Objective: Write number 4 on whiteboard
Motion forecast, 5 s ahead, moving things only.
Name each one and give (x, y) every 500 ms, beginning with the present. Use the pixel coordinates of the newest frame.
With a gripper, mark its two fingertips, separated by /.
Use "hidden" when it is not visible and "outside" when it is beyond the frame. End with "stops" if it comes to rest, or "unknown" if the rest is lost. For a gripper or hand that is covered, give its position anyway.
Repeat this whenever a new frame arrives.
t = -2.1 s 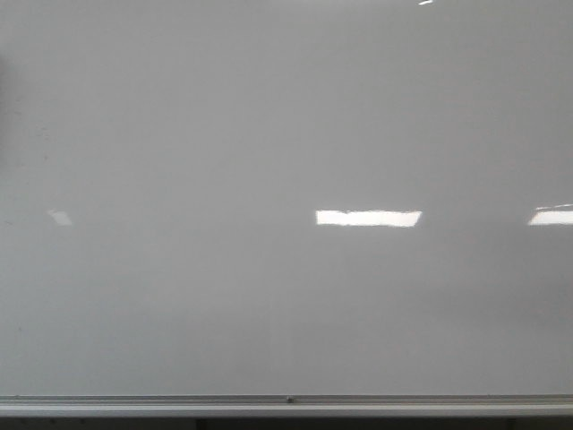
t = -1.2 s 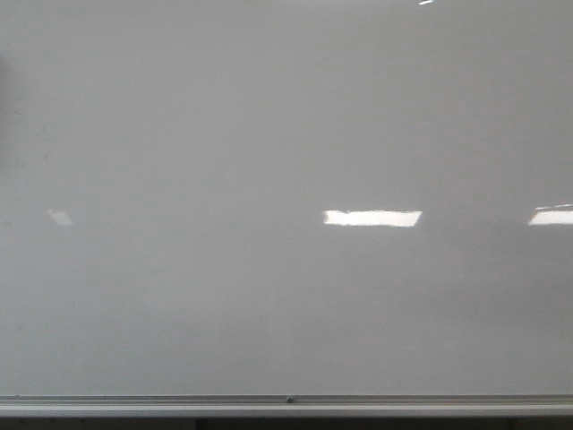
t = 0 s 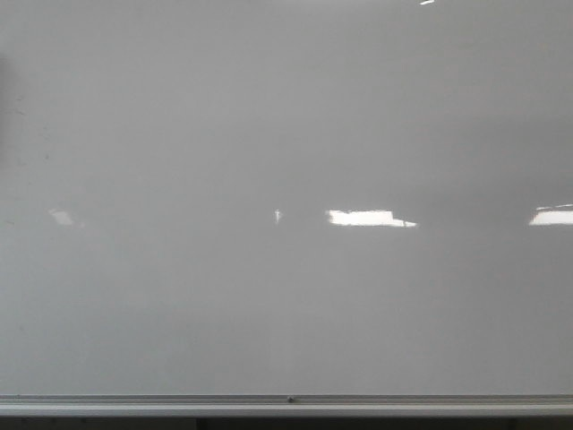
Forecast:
white marker with black taped end: hidden hidden hidden hidden hidden hidden (25, 103) (114, 204) (124, 233) (127, 233) (130, 232)
robot's left gripper: outside outside outside outside outside outside outside/(0, 162) (70, 250)/(71, 257) (52, 282)/(45, 291) (50, 288)/(39, 298) (63, 284)/(52, 294)
robot's right gripper: outside outside outside outside outside outside outside outside outside outside/(385, 50) (248, 132)/(275, 166)

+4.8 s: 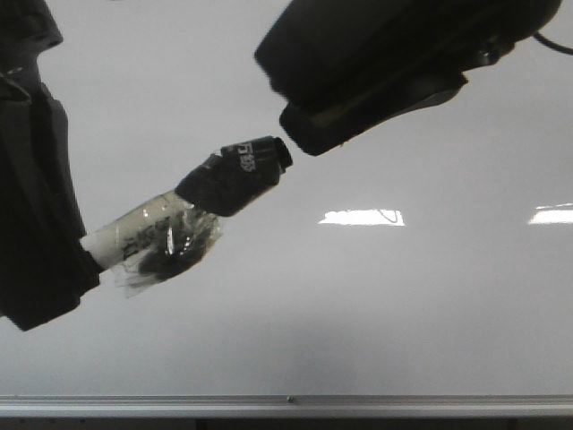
white marker with black taped end: (130, 232) (131, 233) (149, 239) (169, 243) (404, 119) (468, 54) (484, 45) (469, 73) (455, 100) (451, 133) (508, 115)
robot's left gripper: (55, 287)/(45, 297) (67, 283)/(56, 293) (68, 283)/(55, 293) (126, 233)/(92, 282) (128, 231)/(93, 282) (114, 251)/(112, 254) stops
robot's right gripper: (307, 79)/(319, 131) (189, 210)/(232, 222) (196, 212)/(214, 220) (224, 225)/(238, 231) (446, 106)/(456, 116) (525, 35)/(542, 43) (494, 6)/(512, 14) (479, 51)/(496, 58) (474, 83)/(492, 90) (458, 126)/(476, 131) (540, 123)/(559, 132)

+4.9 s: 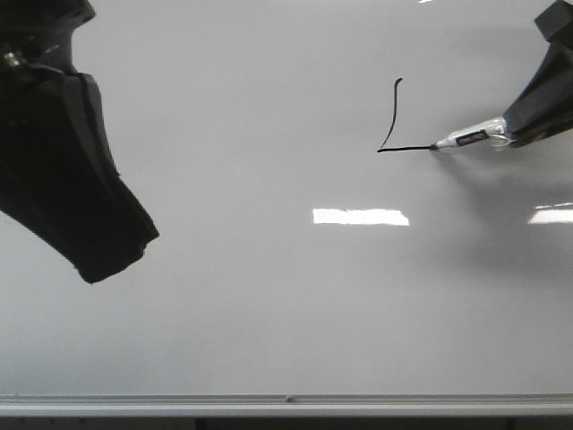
white marker with black taped end: (497, 128) (548, 69) (524, 82) (501, 95) (494, 100) (502, 103) (452, 146) (341, 151) (326, 131) (311, 111) (235, 85)
robot's left gripper: (113, 252)/(113, 253) (113, 252)/(113, 253) (113, 252)/(113, 253) (113, 252)/(113, 253) (114, 252)/(114, 252) (128, 239)/(126, 244) (179, 175)/(176, 217) (258, 145)/(259, 199) (254, 166)/(253, 187) (254, 171)/(253, 181) (207, 159)/(207, 166)
robot's right gripper: (519, 123)/(537, 131) (571, 67)/outside (505, 39)/(522, 47) (502, 56)/(520, 63) (523, 164)/(543, 170) (543, 56)/(559, 67) (503, 133)/(507, 132) (388, 130)/(393, 126) (349, 82)/(357, 83) (350, 82)/(358, 84) outside

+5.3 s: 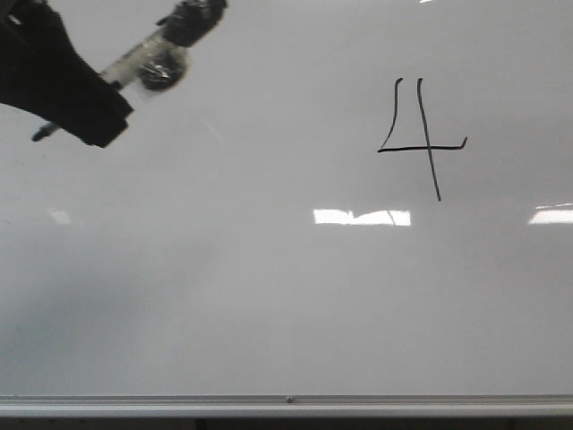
robot's left gripper: (114, 125)/(118, 130) outside outside outside outside outside outside stops

